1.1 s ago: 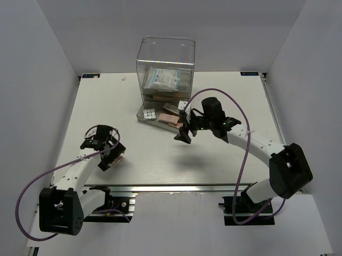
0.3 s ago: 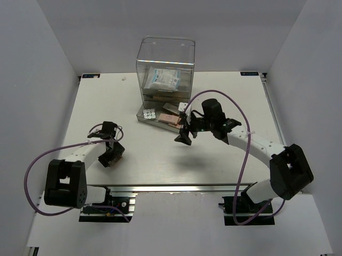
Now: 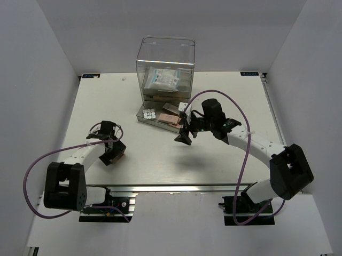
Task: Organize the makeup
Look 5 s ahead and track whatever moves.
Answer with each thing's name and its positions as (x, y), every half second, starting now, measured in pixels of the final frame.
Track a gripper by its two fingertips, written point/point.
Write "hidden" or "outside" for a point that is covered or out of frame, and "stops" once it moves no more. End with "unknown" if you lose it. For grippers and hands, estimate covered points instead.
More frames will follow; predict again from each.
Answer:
small colorful eyeshadow palette: (116, 157) (141, 115) (152, 113) (154, 112) (155, 112) hidden hidden hidden hidden hidden hidden
clear organizer drawer: (162, 116) (162, 116) (162, 116) (162, 116) (163, 113) (166, 104) (167, 100) stops
robot's left gripper: (112, 162)/(122, 152) (135, 120)/(145, 111) (144, 114)/(156, 105) (134, 115)/(146, 105) (113, 136)/(125, 123) (112, 139)/(124, 126) (112, 139)/(124, 126) (115, 127)/(126, 116) (115, 123)/(126, 113) stops
robot's right gripper: (174, 139)/(178, 124) (175, 138)/(179, 123) (176, 136)/(181, 120) (174, 140)/(174, 140) (162, 129)/(162, 129) (172, 117)/(176, 108) (173, 122)/(177, 108) (187, 104)/(198, 94) (203, 108)/(218, 104) (208, 114)/(223, 110) (209, 115)/(225, 111)

